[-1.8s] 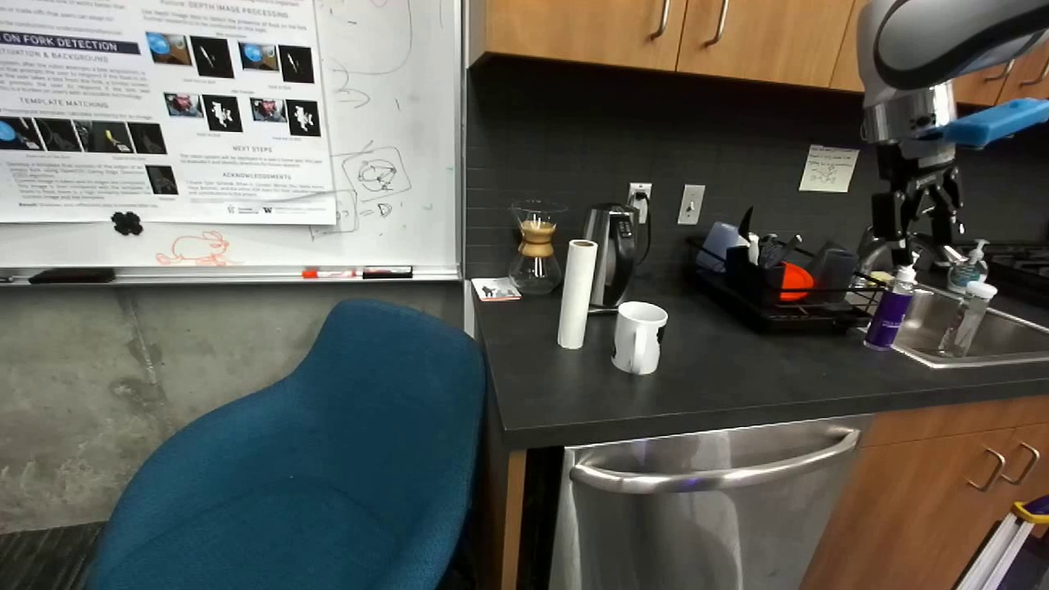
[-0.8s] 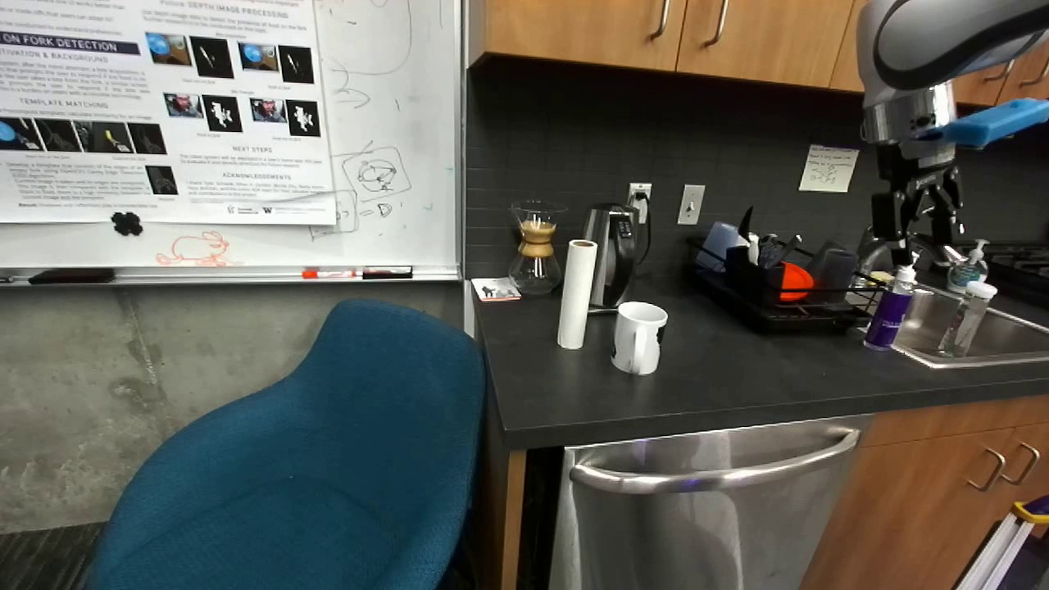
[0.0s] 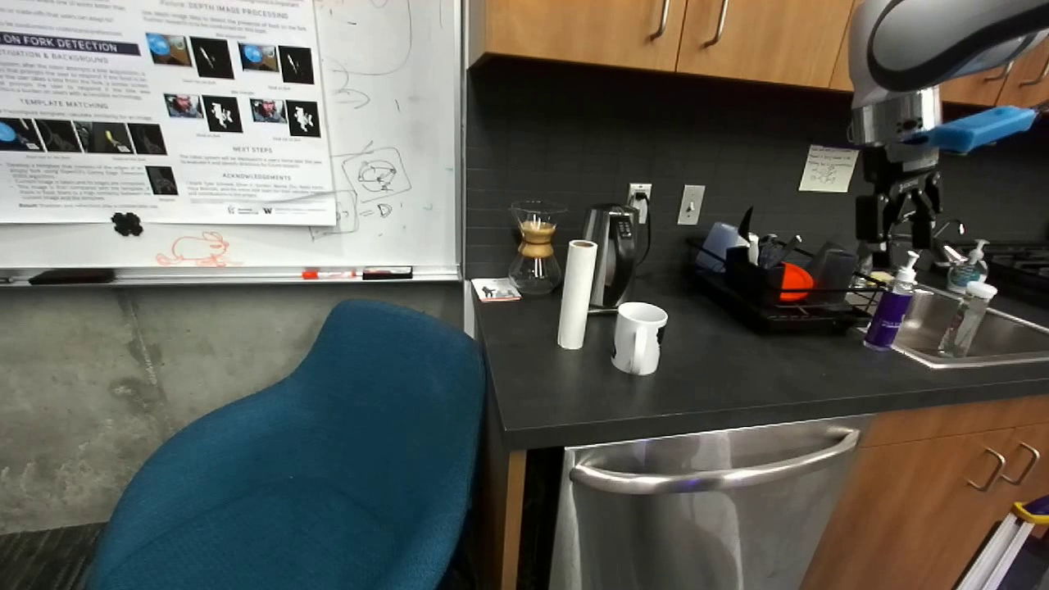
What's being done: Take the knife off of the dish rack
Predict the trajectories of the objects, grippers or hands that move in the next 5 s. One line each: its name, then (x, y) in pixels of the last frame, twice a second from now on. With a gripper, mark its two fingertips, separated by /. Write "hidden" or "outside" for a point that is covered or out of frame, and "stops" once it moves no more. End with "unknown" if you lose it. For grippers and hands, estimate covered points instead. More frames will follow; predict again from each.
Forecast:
gripper: (920, 251)/(884, 268) (872, 248)/(832, 263) (875, 251)/(831, 261) (876, 251)/(831, 260) (876, 251)/(831, 260) (870, 251)/(826, 260) (840, 255)/(798, 260) (836, 251)/(797, 253) (820, 252)/(783, 252) (813, 245)/(778, 246) (806, 249)/(778, 250)

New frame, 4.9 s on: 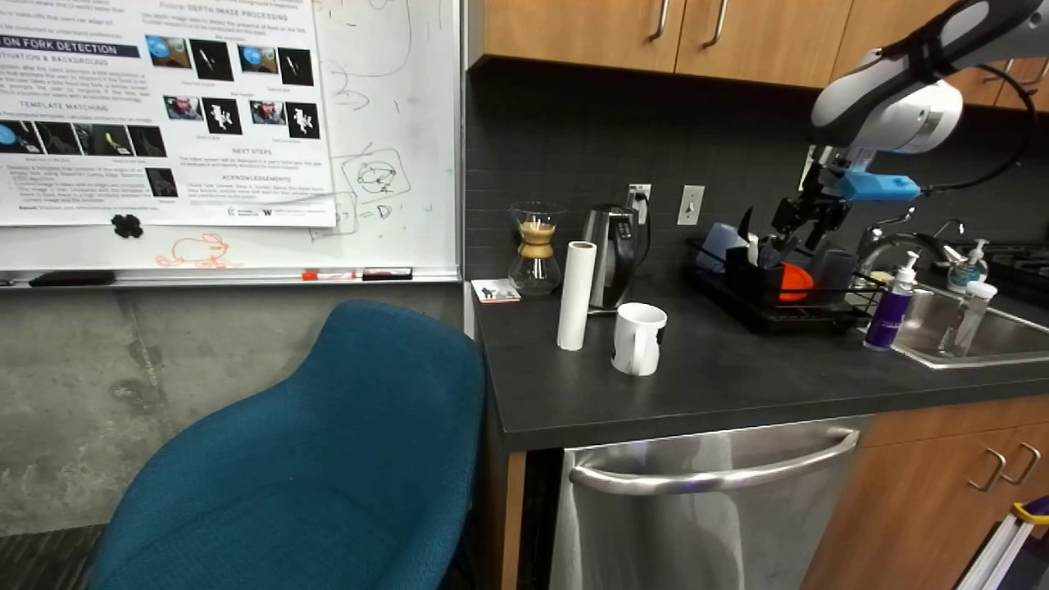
metal knife: (774, 265) (774, 265) (776, 262) (789, 241) (822, 219) (871, 203) (867, 225) (817, 273) (765, 288) (715, 302) (685, 307)
gripper: (808, 249)/(778, 250) (796, 250)/(786, 250) (797, 249)/(795, 249) (809, 225)/(807, 226) (840, 190)/(838, 191) (892, 168)/(890, 168) (912, 204)/(910, 205) (856, 245)/(854, 246) (798, 255)/(796, 255) (738, 289)/(736, 290) (699, 297)/(697, 297)

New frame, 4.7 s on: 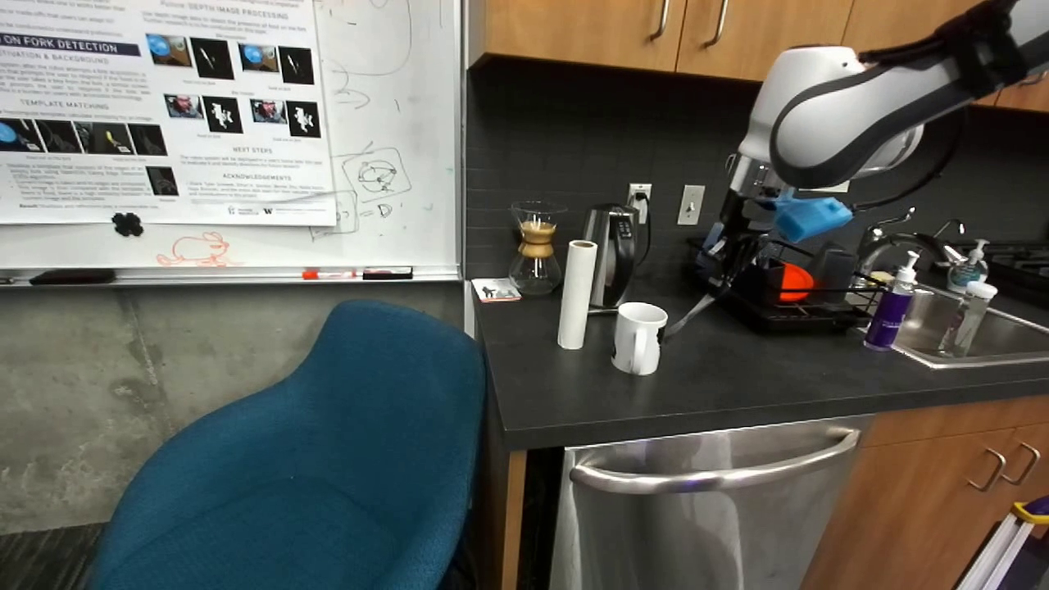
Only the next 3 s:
metal knife: (697, 308) (677, 308) (684, 338) (687, 349) stops
gripper: (715, 296)/(713, 297) (693, 295)/(691, 296) (700, 300)/(694, 302) (715, 301)/(690, 310) (751, 302)/(712, 318) (783, 299)/(747, 317) (827, 294)/(797, 309)

